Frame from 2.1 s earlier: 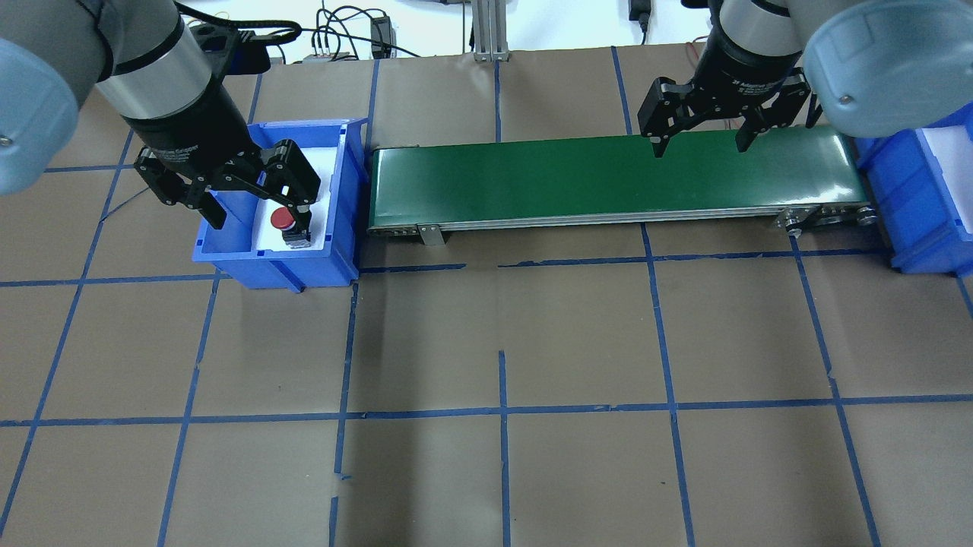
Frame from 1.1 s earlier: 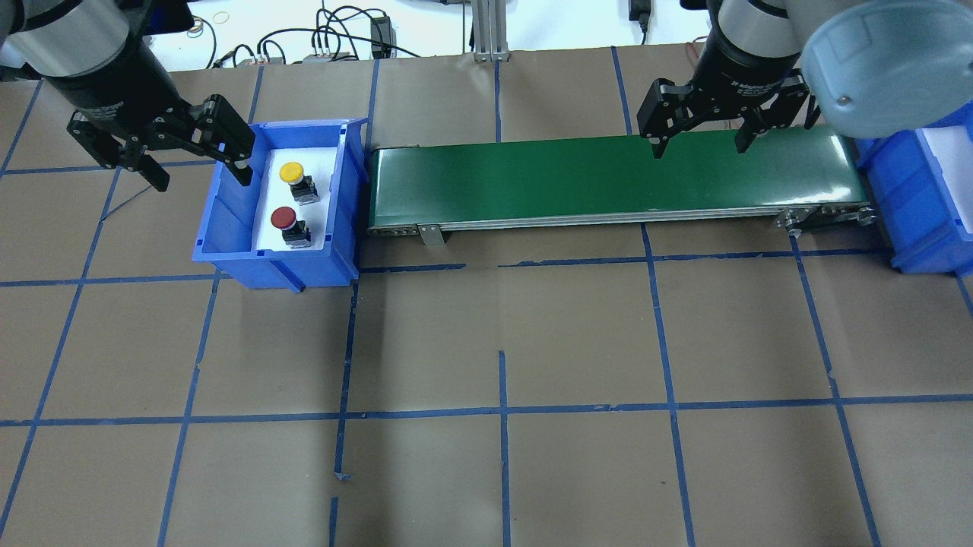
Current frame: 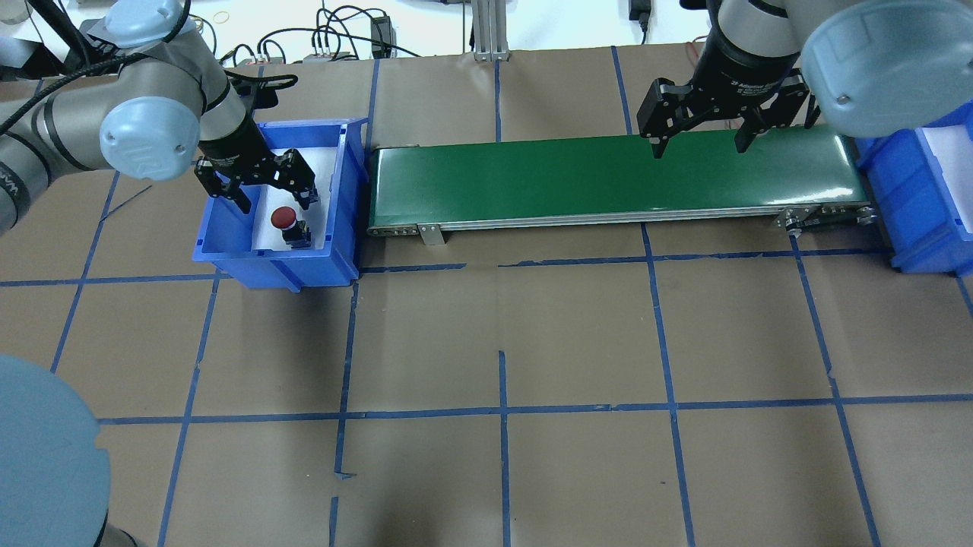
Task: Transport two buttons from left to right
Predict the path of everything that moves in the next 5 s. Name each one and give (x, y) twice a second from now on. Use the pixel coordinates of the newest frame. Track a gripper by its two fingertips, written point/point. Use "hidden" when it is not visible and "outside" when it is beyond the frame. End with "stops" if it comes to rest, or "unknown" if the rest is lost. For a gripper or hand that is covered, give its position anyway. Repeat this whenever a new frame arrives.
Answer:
red push button: (289, 225) (289, 225) (289, 225) (286, 220) (266, 200) (260, 172) (312, 140) (363, 128) (398, 132) (415, 135) (414, 139)
robot's left gripper: (250, 207)/(304, 203) (257, 223)/(310, 219) (261, 224)/(311, 220) (276, 225)/(301, 223) (250, 196)/(276, 194) (228, 167)/(260, 164) (300, 137)/(329, 134) (341, 122)/(368, 119) (391, 135)/(415, 131) (402, 132)/(426, 129) (401, 136)/(425, 133)

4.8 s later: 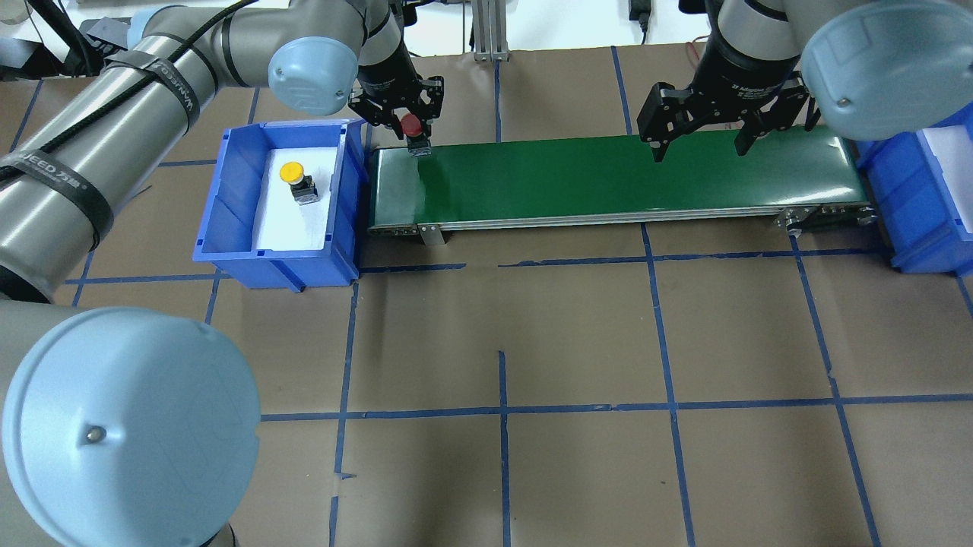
red push button: (415, 135) (412, 145) (412, 158) (417, 163) (425, 163) (430, 163) (437, 163) (446, 163) (453, 162) (460, 161) (467, 161)
yellow push button: (298, 182) (298, 182) (298, 182) (298, 182) (298, 182) (298, 182) (298, 182) (298, 182) (297, 180) (295, 175) (275, 140)
robot's left gripper: (402, 133)/(426, 130) (398, 148)/(422, 145) (394, 158)/(422, 155) (374, 146)/(430, 139) (327, 123)/(386, 117) (273, 132)/(329, 126) (265, 150)/(318, 146) (267, 171)/(318, 170) (267, 173)/(315, 172) (278, 168)/(301, 167) (254, 132)/(280, 130)

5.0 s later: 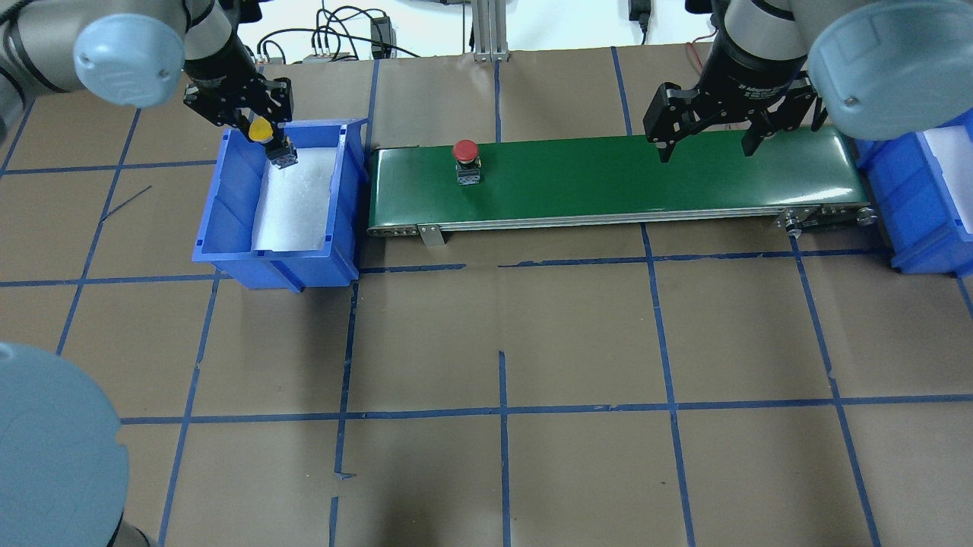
red push button: (467, 161) (472, 161) (483, 161) (490, 160) (498, 160) (506, 160) (511, 160) (523, 160) (531, 160) (538, 158) (545, 158)
yellow push button: (272, 141) (302, 125) (376, 145) (387, 148) (397, 151) (398, 151) (397, 150) (397, 156) (397, 163) (404, 163) (411, 162)
robot's left gripper: (255, 135)/(281, 133) (297, 115)/(326, 112) (358, 140)/(385, 138) (385, 150)/(410, 148) (387, 147)/(412, 146) (381, 144)/(406, 143) (381, 146)/(406, 145) (382, 149)/(406, 148) (366, 146)/(421, 144) (352, 118)/(413, 116) (277, 103)/(351, 102)

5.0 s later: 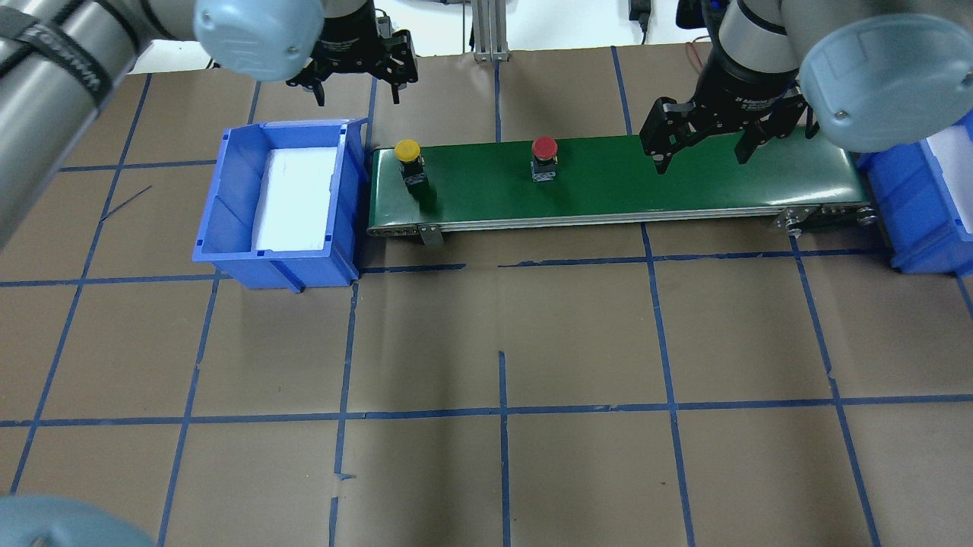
red push button: (544, 158) (554, 158) (564, 158) (572, 157) (580, 156) (589, 156) (596, 155) (604, 155) (613, 155) (620, 155) (628, 154)
yellow push button: (411, 163) (420, 161) (430, 161) (438, 160) (447, 160) (455, 160) (461, 160) (469, 160) (477, 158) (485, 158) (493, 158)
robot's left gripper: (287, 100)/(360, 99) (197, 154)/(274, 154) (177, 165)/(258, 165) (174, 168)/(254, 168) stops
robot's right gripper: (662, 167)/(736, 158) (662, 167)/(736, 158) (661, 167)/(736, 158) (661, 167)/(736, 159) (677, 162)/(751, 156) (691, 154)/(758, 151) (707, 123)/(768, 119) (723, 109)/(782, 104) (724, 130)/(776, 113) (734, 152)/(765, 115) (744, 163)/(751, 118)

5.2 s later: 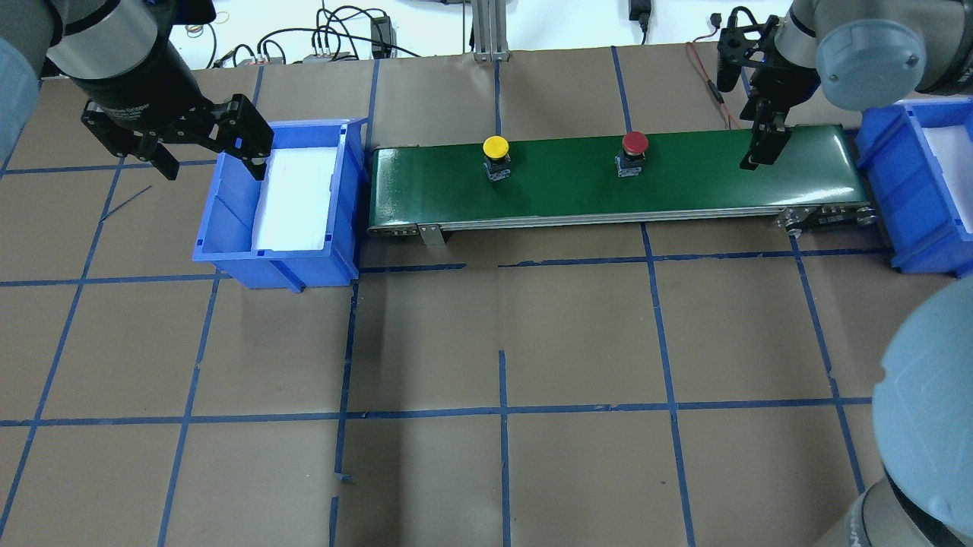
red push button: (632, 153) (641, 153) (649, 153) (658, 152) (668, 152) (677, 151) (685, 150) (694, 150) (703, 150) (711, 149) (720, 149)
yellow push button: (497, 158) (507, 158) (514, 157) (523, 156) (532, 156) (542, 156) (550, 155) (558, 154) (566, 153) (574, 153) (585, 153)
robot's right gripper: (747, 166)/(747, 121) (747, 166)/(744, 120) (747, 165)/(744, 119) (747, 165)/(745, 119) (747, 165)/(744, 119) (748, 164)/(745, 118) (749, 167)/(741, 120) (755, 178)/(737, 133) (749, 168)/(731, 123) (741, 170)/(725, 125) (739, 172)/(724, 127)

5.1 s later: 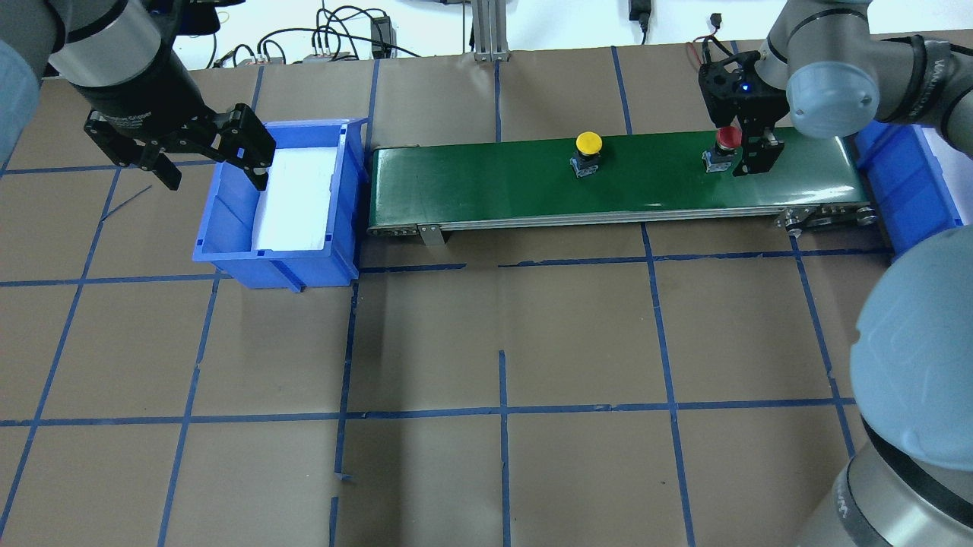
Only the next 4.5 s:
red push button: (722, 149) (729, 149) (737, 147) (770, 113) (932, 102) hidden hidden (971, 176) (971, 180) (971, 185)
yellow push button: (587, 153) (596, 153) (603, 152) (612, 152) (623, 151) (631, 150) (638, 150) (649, 149) (656, 149) (662, 149)
robot's right gripper: (739, 172)/(723, 128) (736, 176)/(722, 134) (743, 169)/(734, 144) (772, 131)/(767, 113) (930, 113)/(925, 93) outside outside outside outside outside

